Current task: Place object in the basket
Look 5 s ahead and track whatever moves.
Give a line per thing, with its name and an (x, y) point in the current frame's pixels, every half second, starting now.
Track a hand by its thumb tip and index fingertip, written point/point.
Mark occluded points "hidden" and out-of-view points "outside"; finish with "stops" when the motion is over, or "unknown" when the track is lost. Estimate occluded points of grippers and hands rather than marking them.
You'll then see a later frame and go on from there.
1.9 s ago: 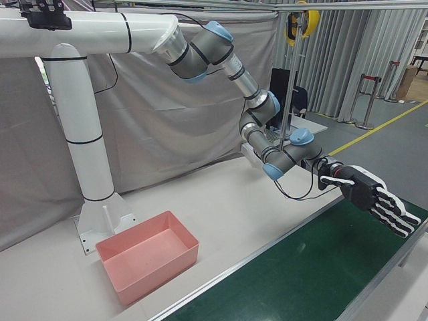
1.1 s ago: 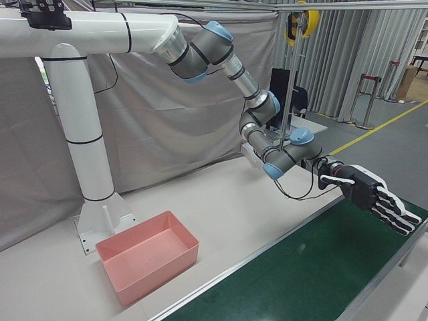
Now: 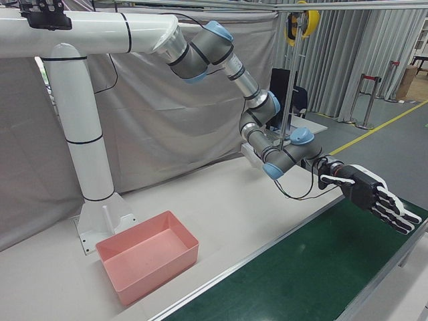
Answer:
yellow-capped drink bottle: hidden hidden hidden hidden hidden hidden hidden hidden hidden (203, 317) (222, 308)
five-fingered robot hand: (322, 177)/(420, 220) (321, 178)/(420, 221) (321, 178)/(419, 221) (320, 179)/(418, 223) (319, 181)/(416, 225) (318, 182)/(413, 226) (317, 182)/(411, 227) (312, 186)/(409, 235) (306, 192)/(409, 247) (299, 198)/(405, 259) (291, 206)/(391, 270)

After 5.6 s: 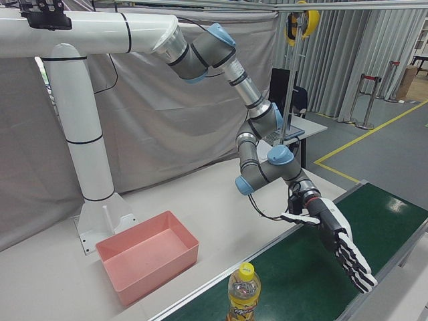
yellow-capped drink bottle: (243, 298) (257, 289) (272, 280) (283, 271) (294, 262) (292, 251) (282, 240) (235, 239) (181, 236) (149, 230) (135, 225)
five-fingered robot hand: (281, 215)/(375, 284) (277, 218)/(370, 287) (274, 221)/(365, 291) (270, 225)/(352, 295) (267, 228)/(337, 300) (264, 229)/(311, 283) (261, 228)/(280, 253) (216, 231)/(223, 248) (164, 228)/(168, 245) (136, 217)/(135, 238) (125, 203)/(119, 230)

